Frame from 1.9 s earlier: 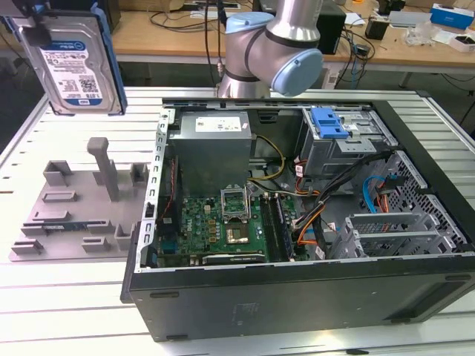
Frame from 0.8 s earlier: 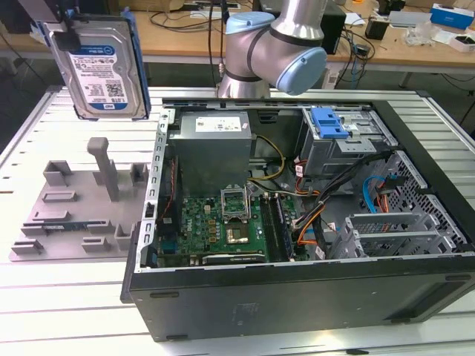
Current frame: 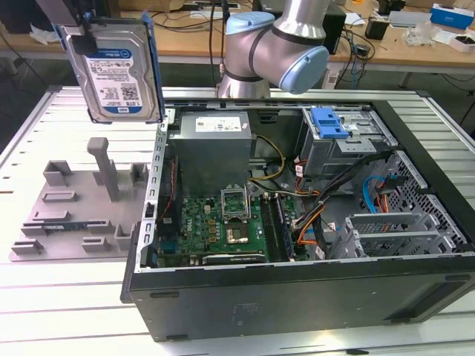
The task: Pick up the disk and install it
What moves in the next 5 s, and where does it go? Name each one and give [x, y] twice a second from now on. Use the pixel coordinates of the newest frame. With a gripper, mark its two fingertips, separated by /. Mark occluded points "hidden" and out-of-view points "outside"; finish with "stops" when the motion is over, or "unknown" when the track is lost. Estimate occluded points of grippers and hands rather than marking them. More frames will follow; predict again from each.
hard disk in blue caddy: [117, 72] [129, 74] [144, 76] [159, 79] [171, 81] [184, 85] [198, 88] [216, 94] [234, 99] [252, 104] [269, 109]
gripper: [90, 41]/[85, 51] [106, 43]/[100, 53] [120, 45]/[116, 55] [135, 46]/[131, 56] [149, 49]/[146, 60] [157, 52]/[154, 63] [174, 56]/[172, 67] [192, 60]/[191, 72] [211, 66]/[211, 79] [231, 72]/[232, 85] [254, 78]/[257, 92]

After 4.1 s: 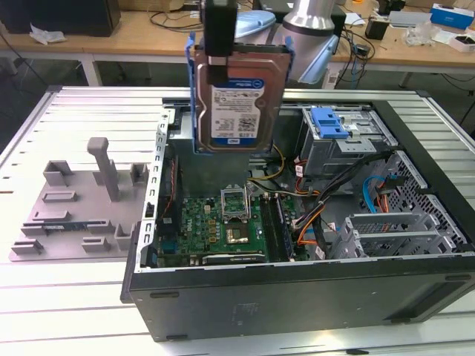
hard disk in blue caddy: [237, 100] [255, 105] [273, 110] [290, 115] [308, 121] [312, 122] [312, 122] [312, 122] [312, 122] [312, 123] [316, 128]
gripper: [216, 68]/[216, 80] [235, 73]/[237, 86] [258, 79]/[260, 93] [275, 84]/[279, 98] [289, 87]/[294, 102] [289, 87]/[294, 102] [289, 87]/[294, 102] [289, 87]/[294, 102] [289, 87]/[294, 102] [289, 87]/[294, 102] [292, 92]/[297, 107]

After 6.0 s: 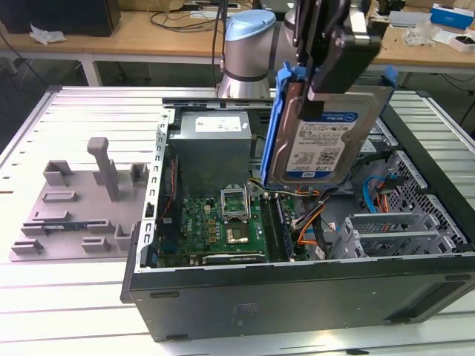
hard disk in blue caddy: [324, 133] [343, 141] [364, 147] [387, 150] [403, 151] [419, 152] [423, 154] [428, 155] [432, 157] [433, 158] [433, 161]
gripper: [300, 98]/[306, 113] [321, 106]/[328, 123] [351, 111]/[360, 128] [373, 115]/[383, 132] [394, 116]/[406, 133] [411, 116]/[424, 134] [421, 117]/[435, 135] [422, 119]/[436, 136] [423, 122]/[436, 139] [423, 124]/[437, 142] [423, 126]/[437, 144]

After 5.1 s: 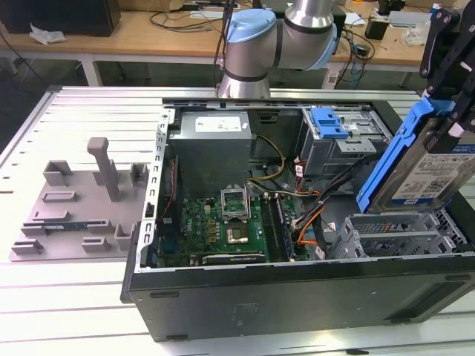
hard disk in blue caddy: [433, 161] [433, 163] [433, 165] [433, 166] [432, 168] [430, 170] [429, 173] [428, 175] [426, 178] [426, 180] [425, 182]
gripper: [423, 127]/[437, 145] [422, 129]/[436, 147] [421, 131]/[435, 149] [421, 132]/[435, 150] [420, 134]/[434, 152] [419, 136]/[432, 154] [418, 139]/[431, 157] [418, 142]/[431, 161] [416, 145]/[429, 164] [416, 147]/[429, 166] [415, 150]/[427, 168]

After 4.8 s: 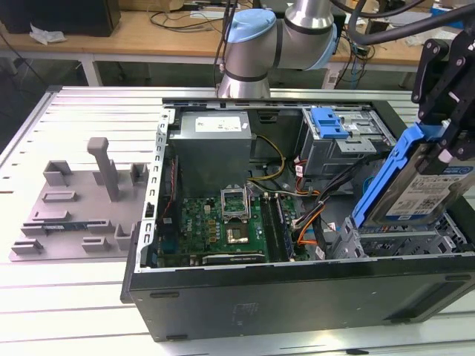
hard disk in blue caddy: [425, 181] [423, 183] [422, 187] [419, 190] [418, 193] [416, 196] [415, 199] [413, 202] [411, 205] [406, 212] [397, 223]
gripper: [415, 149]/[428, 168] [414, 151]/[426, 170] [412, 155]/[424, 174] [409, 159]/[421, 177] [407, 162]/[419, 181] [407, 165]/[418, 184] [405, 168]/[417, 187] [404, 172]/[415, 190] [402, 175]/[413, 194] [400, 181]/[411, 200] [398, 176]/[414, 204]

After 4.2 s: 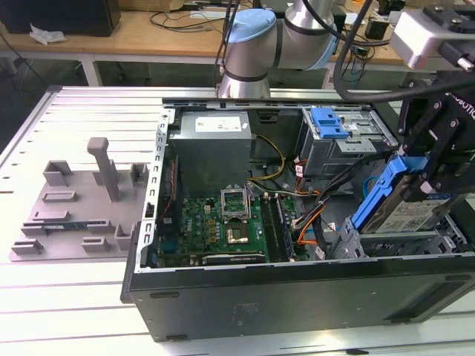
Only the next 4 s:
hard disk in blue caddy: [410, 206] [402, 217] [394, 227] [386, 237] [378, 248] stops
gripper: [401, 177]/[412, 196] [398, 178]/[413, 203] [398, 176]/[414, 204] [398, 176]/[415, 204] [398, 176]/[415, 205] [398, 176]/[414, 205] [399, 173]/[416, 201] [395, 176]/[410, 203] [387, 171]/[403, 195]

